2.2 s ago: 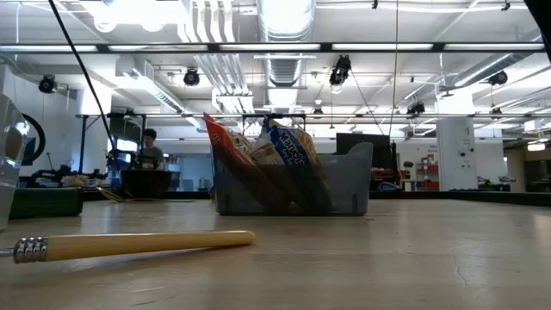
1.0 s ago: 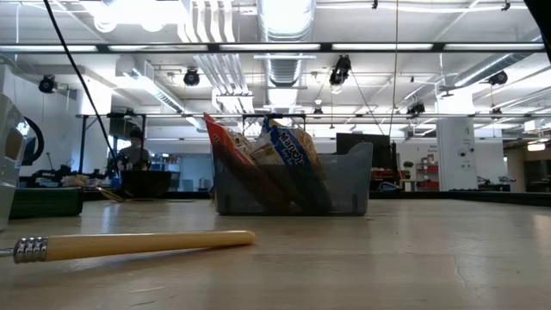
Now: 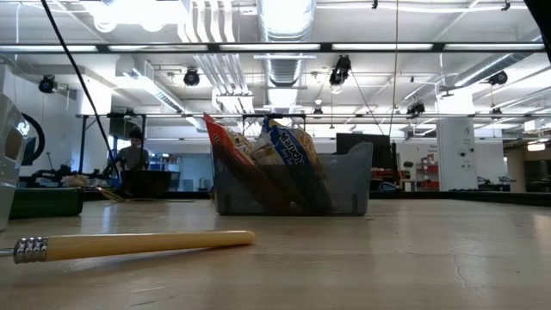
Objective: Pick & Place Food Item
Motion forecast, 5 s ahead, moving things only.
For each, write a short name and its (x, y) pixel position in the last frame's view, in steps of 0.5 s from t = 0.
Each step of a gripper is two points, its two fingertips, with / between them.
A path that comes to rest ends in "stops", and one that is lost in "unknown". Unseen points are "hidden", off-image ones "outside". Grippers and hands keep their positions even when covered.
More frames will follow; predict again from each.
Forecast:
translucent plastic bin: (7, 159) (7, 159) (7, 159) (6, 156) (4, 152) (2, 147) stops
robot's left gripper: outside outside outside outside outside outside outside outside (166, 34)/(162, 14) (201, 65)/(202, 50) (129, 91)/(132, 69)
robot's right gripper: outside outside outside outside outside outside outside outside outside outside outside/(363, 0)

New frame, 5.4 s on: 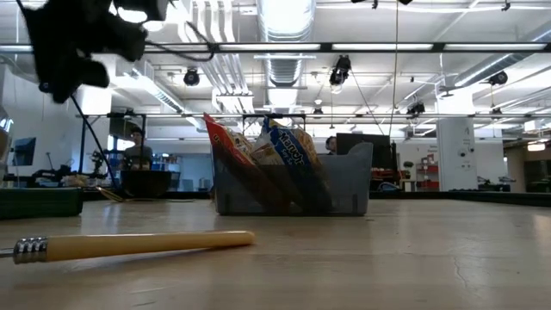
green and white ramen packet: hidden hidden hidden hidden hidden hidden hidden (21, 122) (143, 65) hidden hidden
robot's left gripper: (57, 102)/(42, 81) outside outside outside outside outside outside (32, 104)/(32, 103) (160, 23)/(160, 23) outside outside
robot's right gripper: outside/(352, 0) outside outside outside outside outside outside outside outside outside outside

